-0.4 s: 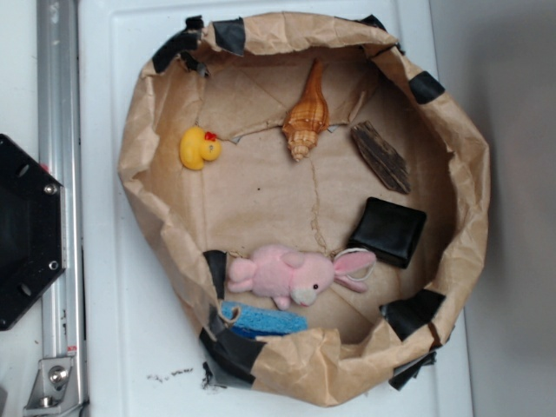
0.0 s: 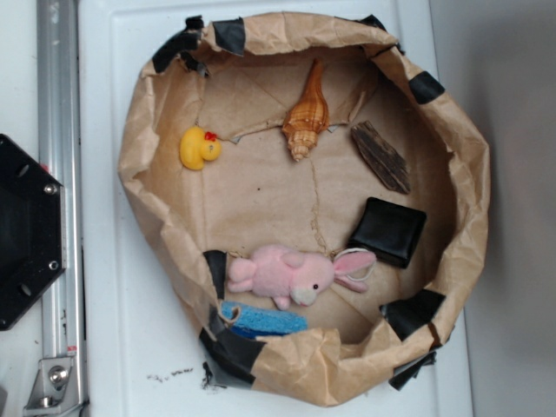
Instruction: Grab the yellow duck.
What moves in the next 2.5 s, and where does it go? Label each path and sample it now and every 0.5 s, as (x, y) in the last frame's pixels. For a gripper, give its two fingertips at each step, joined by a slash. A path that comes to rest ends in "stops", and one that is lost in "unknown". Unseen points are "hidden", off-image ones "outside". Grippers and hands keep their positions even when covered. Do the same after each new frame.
black robot gripper: outside (248, 152)/(330, 187) (186, 165)/(258, 185) (174, 147)/(235, 159) (179, 140)/(230, 151) (176, 141)/(221, 151)

